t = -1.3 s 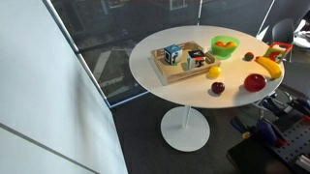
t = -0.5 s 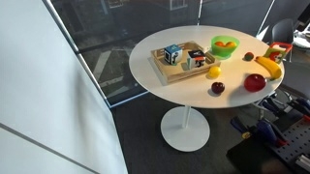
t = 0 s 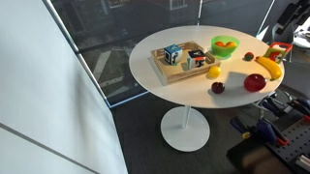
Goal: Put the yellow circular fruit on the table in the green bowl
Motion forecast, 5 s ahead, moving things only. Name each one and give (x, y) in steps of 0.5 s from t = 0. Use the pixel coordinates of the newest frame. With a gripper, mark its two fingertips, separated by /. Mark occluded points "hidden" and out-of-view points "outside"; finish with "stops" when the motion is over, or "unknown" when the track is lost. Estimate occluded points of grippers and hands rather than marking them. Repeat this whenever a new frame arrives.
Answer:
gripper: (298, 26)/(278, 34) (274, 35)/(257, 40) (266, 37)/(249, 41) (265, 38)/(248, 42) (255, 47)/(240, 52) (241, 53)/(226, 58) (234, 57)/(219, 63) (232, 61)/(217, 66) (228, 63)/(213, 68) (224, 64)/(210, 69) (222, 66)/(208, 71)

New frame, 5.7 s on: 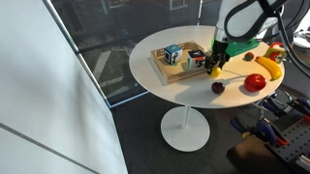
yellow round fruit: (215, 72) (217, 68) (220, 63) (228, 52) (234, 43) (236, 37) (232, 37) (229, 39) (225, 44) (224, 47) (223, 47)
gripper: (219, 70)/(209, 74) (218, 69)/(209, 73) (223, 63)/(213, 67) (232, 52)/(221, 55) (238, 42)/(227, 44) (241, 37)/(229, 38) (238, 36)/(226, 38) (236, 36)/(221, 39) (232, 39)/(217, 42) (234, 40)/(219, 43) (241, 35)/(225, 39)

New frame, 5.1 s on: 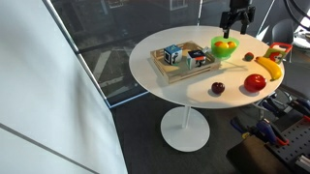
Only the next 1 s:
gripper: (242, 34)/(226, 38) (249, 25)/(232, 29) (254, 18)/(236, 23)

